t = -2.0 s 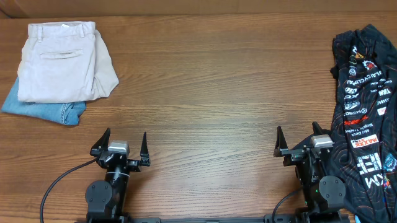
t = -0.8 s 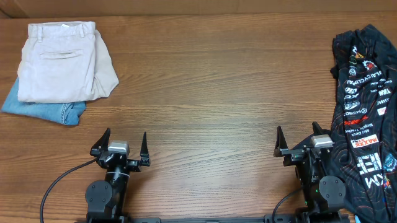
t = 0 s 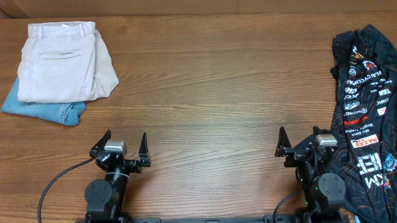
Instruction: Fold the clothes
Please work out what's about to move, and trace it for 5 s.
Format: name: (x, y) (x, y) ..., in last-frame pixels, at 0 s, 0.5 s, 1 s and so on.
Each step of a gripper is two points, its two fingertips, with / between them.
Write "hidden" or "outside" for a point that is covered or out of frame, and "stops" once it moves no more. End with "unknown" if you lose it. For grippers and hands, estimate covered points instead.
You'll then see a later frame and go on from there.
black printed cycling T-shirt: (366, 123) (366, 123) (366, 123) (366, 123) (362, 116) (351, 104) (342, 102) (332, 99) (325, 98) (320, 97) (262, 88)
robot's left gripper: (111, 132)/(144, 133) (103, 128)/(138, 128) (119, 123)/(151, 124) (124, 124)/(154, 125) (123, 120)/(154, 122) (118, 107)/(150, 109) (120, 105)/(152, 105) (177, 112)/(204, 115) (199, 106)/(224, 104) (213, 100)/(213, 100) (122, 43)/(130, 40)
robot's right gripper: (282, 128)/(314, 128) (298, 126)/(329, 136) (285, 136)/(314, 151) (294, 155)/(311, 167) (290, 145)/(290, 145) (196, 100)/(199, 99) (203, 102)/(224, 97) (286, 89)/(320, 100) (295, 98)/(329, 111) stops

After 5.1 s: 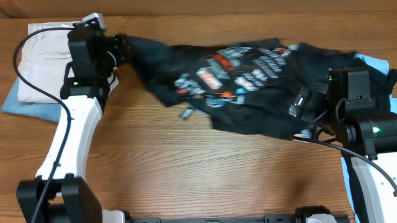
black printed cycling T-shirt: (243, 84) (228, 84) (228, 84) (223, 85) (198, 86) (195, 87) (195, 87) (195, 87) (191, 88) (184, 91) (180, 93)
robot's left gripper: (108, 46)/(127, 38) (134, 105)/(160, 95) (135, 106)/(157, 98) (138, 113)/(138, 112) (72, 78)/(85, 71) (111, 116)/(136, 99) (164, 139)/(182, 125) (165, 145)/(181, 129) (172, 130)/(172, 130) (131, 145)/(131, 145) (112, 147)/(112, 147)
robot's right gripper: (295, 100)/(330, 113) (295, 101)/(330, 114) (295, 103)/(330, 116) (296, 103)/(330, 116) (294, 103)/(328, 116) (294, 103)/(328, 116) (294, 103)/(328, 116) (294, 105)/(328, 118) (294, 106)/(328, 119) (287, 99)/(319, 110) (280, 104)/(306, 115)

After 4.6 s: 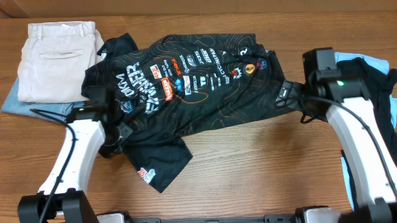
black printed cycling T-shirt: (181, 93) (179, 93) (179, 94) (178, 93) (183, 84) (191, 94) (201, 113) (208, 83) (208, 38) (211, 45) (218, 69)
robot's left gripper: (120, 146)/(120, 146) (112, 147)/(112, 147) (112, 147)/(112, 147) (112, 147)/(112, 147) (98, 118)/(98, 118) (54, 84)/(54, 84) (42, 80)/(42, 80) (95, 15)/(95, 15) outside (122, 56)/(122, 56) (136, 112)/(136, 112)
robot's right gripper: (283, 99)/(315, 110) (277, 107)/(299, 117) (277, 117)/(289, 123) (282, 115)/(282, 115) (308, 101)/(308, 101) (370, 88)/(371, 88) outside (350, 40)/(350, 40) (389, 3)/(390, 3) (350, 72)/(350, 73) (331, 113)/(331, 113)

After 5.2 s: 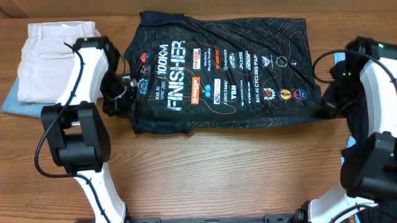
black printed cycling T-shirt: (220, 74) (215, 89) (213, 98) (212, 91) (210, 86) stops
robot's left gripper: (137, 122)/(137, 122) (130, 148)/(130, 148) (119, 150)/(119, 149) (123, 121)/(123, 121) (125, 98)/(125, 98) (123, 95)/(131, 91) (120, 128)/(143, 116) (117, 132)/(140, 121) (119, 136)/(138, 127) (140, 132)/(141, 132) (145, 81)/(146, 80)
robot's right gripper: (332, 118)/(333, 118) (330, 145)/(330, 145) (339, 147)/(339, 147) (328, 128)/(329, 128) (320, 102)/(320, 102) (310, 95)/(315, 99) (304, 104)/(319, 114) (301, 113)/(317, 123) (301, 116)/(317, 127) stops

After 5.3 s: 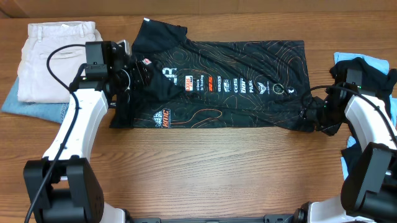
black printed cycling T-shirt: (211, 82) (211, 82) (211, 82) (210, 86) (209, 96) (206, 107) (204, 113) stops
robot's left gripper: (141, 78)/(152, 73) (126, 111)/(144, 104) (122, 127)/(142, 119) (127, 128)/(135, 125) (123, 148)/(124, 148) (116, 155)/(116, 155) (103, 145)/(121, 137) (108, 142)/(125, 132) stops
robot's right gripper: (301, 116)/(317, 127) (302, 114)/(322, 126) (300, 119)/(318, 130) (307, 126)/(307, 127) (308, 148)/(308, 148) (308, 155)/(309, 155) (310, 140)/(321, 147) (308, 131)/(317, 137) (300, 139)/(309, 145) stops

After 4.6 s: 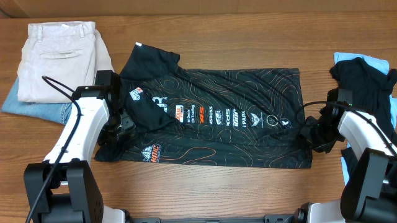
robot's left gripper: (108, 142)/(126, 132) (108, 142)/(126, 132) (108, 142)/(126, 132) (108, 141)/(126, 131) (109, 133)/(126, 124) (109, 87)/(132, 77) (114, 54)/(139, 48) (117, 55)/(140, 50) (128, 61)/(140, 59) (136, 67)/(136, 67) (135, 69)/(135, 69)
robot's right gripper: (299, 139)/(308, 145) (300, 140)/(307, 145) (306, 138)/(308, 140) (309, 131)/(309, 131) (292, 117)/(301, 122) (302, 107)/(314, 114) (305, 98)/(320, 106) (305, 103)/(320, 110) (305, 102)/(320, 110) (307, 81)/(324, 89) (295, 69)/(312, 76)

